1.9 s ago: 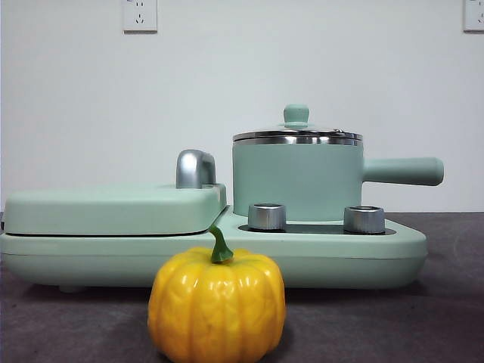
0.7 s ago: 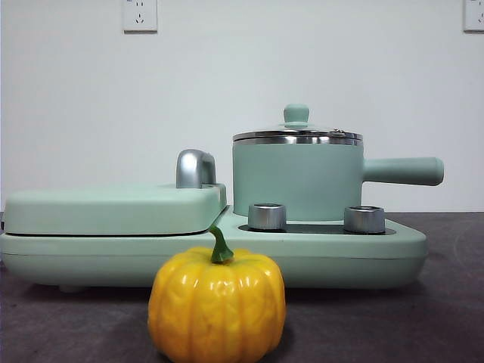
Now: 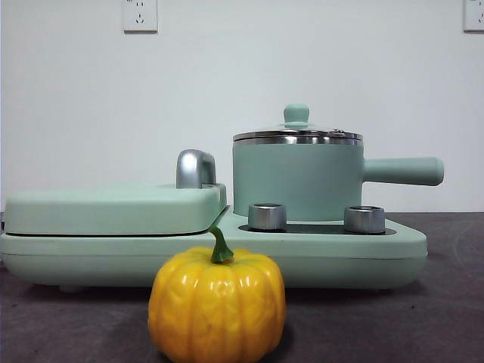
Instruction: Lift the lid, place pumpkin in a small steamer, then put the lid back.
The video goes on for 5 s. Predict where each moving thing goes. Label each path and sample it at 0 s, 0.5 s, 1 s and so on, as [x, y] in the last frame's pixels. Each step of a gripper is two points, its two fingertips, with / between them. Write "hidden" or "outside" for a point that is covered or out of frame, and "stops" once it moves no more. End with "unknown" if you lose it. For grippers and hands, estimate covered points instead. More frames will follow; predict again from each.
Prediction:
left gripper: outside outside outside outside [53, 21]/[64, 16] [67, 4]/[85, 2] [127, 16]/[147, 8] [194, 41]/[215, 31] [247, 72]/[268, 64] [284, 92]/[306, 85] [295, 111]/[315, 106]
right gripper: outside outside [442, 1]/[448, 4] [420, 16]/[428, 18] [404, 23]/[417, 26] [402, 22]/[418, 26] [399, 20]/[417, 25] [397, 14]/[415, 19] stops

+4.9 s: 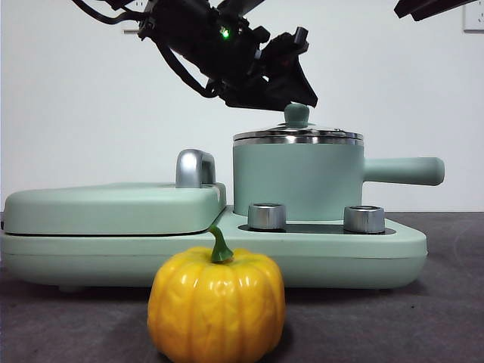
glass lid with green knob: [298, 129] [299, 129] [290, 125] [189, 67] [109, 38] [74, 51] [70, 55] [71, 53] stops
small yellow pumpkin: [217, 304] [217, 304] [217, 304] [217, 304] [217, 304] [217, 304] [217, 304] [216, 305] [216, 306] [240, 289] [305, 174]
left gripper: [293, 109]/[315, 103] [302, 120]/[312, 117] [290, 115]/[302, 110] [193, 51]/[205, 47] [111, 18]/[126, 13] [73, 31]/[89, 26] [70, 36]/[86, 30] [71, 34]/[88, 28] stops
right gripper: [397, 14]/[415, 19] [397, 14]/[415, 19] [397, 14]/[415, 19] [394, 14]/[412, 19] [360, 17]/[378, 31] [287, 89]/[307, 102] [228, 225]/[260, 205] [213, 289]/[248, 258] [213, 308]/[247, 278] [237, 279]/[273, 254] [294, 145]/[336, 132]

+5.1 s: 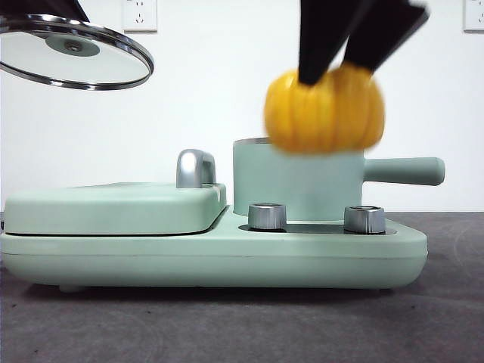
glass lid with green knob: [72, 51] [77, 44] [77, 44] [77, 44] [77, 44] [77, 44] [77, 44] [78, 44] [104, 47] [180, 69] [243, 89]
small yellow pumpkin: [324, 108] [311, 49] [300, 113] [290, 163] [290, 183] hidden hidden hidden hidden hidden hidden
left gripper: [73, 32]/[89, 26] [78, 25]/[95, 19] [78, 25]/[95, 19] [78, 25]/[95, 19] [78, 25]/[95, 19] [78, 25]/[95, 19] [78, 25]/[95, 19] [79, 25]/[95, 19] [109, 26]/[124, 21] [183, 52]/[196, 47] [244, 75]/[255, 71]
right gripper: [308, 81]/[351, 71] [291, 26]/[341, 27] [281, 97]/[324, 96] [270, 150]/[309, 150] [268, 170]/[307, 170] [267, 155]/[308, 156] [283, 89]/[322, 95] [330, 52]/[370, 60] [405, 30]/[449, 42] [450, 62]/[482, 75] [465, 74]/[482, 89]

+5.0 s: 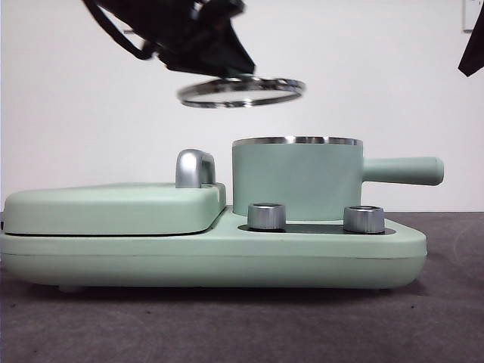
glass lid with green knob: [241, 88] [280, 97] [290, 111] [293, 116] [296, 124] [297, 127] stops
left gripper: [242, 75]/[253, 70] [282, 86]/[292, 82] [292, 99]/[301, 95] [295, 104]/[305, 100] [298, 114]/[308, 110] [300, 120]/[310, 117] [298, 121]/[310, 117] [282, 119]/[306, 111] [224, 98]/[255, 78] [132, 91]/[167, 65] [39, 82]/[80, 56]
right gripper: [464, 73]/[482, 88] [474, 79]/[482, 95] [478, 81]/[482, 97] [480, 82]/[482, 98] [480, 82]/[482, 98] [481, 82]/[482, 98] [481, 82]/[482, 98] [482, 82]/[482, 98] [453, 75]/[469, 91] [385, 61]/[426, 79] [349, 57]/[389, 79]

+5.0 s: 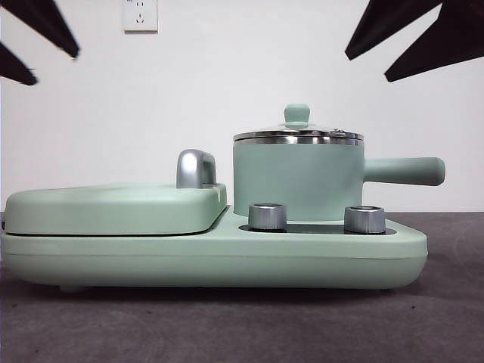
left gripper: [35, 82]/[76, 55] [42, 59]/[50, 55] [40, 58]/[46, 54] [6, 40]/[9, 36] outside outside outside outside outside outside outside
right gripper: [348, 57]/[387, 79] [354, 53]/[364, 61] [356, 54]/[363, 60] [354, 51]/[361, 57] [352, 47]/[358, 53] [352, 46]/[358, 52] [352, 46]/[358, 52] [352, 46]/[358, 52] [352, 46]/[358, 52] [370, 51]/[376, 57] [447, 61]/[453, 67]

